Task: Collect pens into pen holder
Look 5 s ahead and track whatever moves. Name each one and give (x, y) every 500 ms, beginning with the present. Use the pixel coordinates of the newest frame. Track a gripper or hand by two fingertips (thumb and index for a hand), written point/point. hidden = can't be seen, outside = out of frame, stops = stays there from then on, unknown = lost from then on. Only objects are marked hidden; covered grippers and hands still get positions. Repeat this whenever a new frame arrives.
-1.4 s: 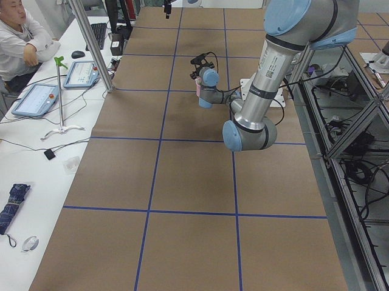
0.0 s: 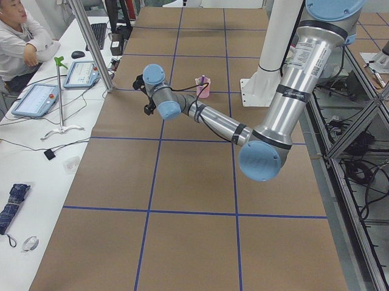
human hand on the left: (36, 59)/(34, 66) (36, 59)/(34, 66) (36, 59)/(34, 66) (36, 59)/(34, 66) (36, 59)/(34, 66) (36, 59)/(35, 65) (36, 59)/(35, 65) (36, 59)/(35, 65) (43, 51)/(43, 56) (51, 43)/(52, 46) (55, 38)/(58, 39)
robot's left gripper: (150, 118)/(162, 105) (138, 150)/(152, 135) (142, 191)/(155, 173) (157, 211)/(168, 191) (163, 216)/(172, 195) (167, 222)/(176, 201) (168, 222)/(177, 201) (171, 221)/(180, 200) (172, 222)/(181, 201) stops

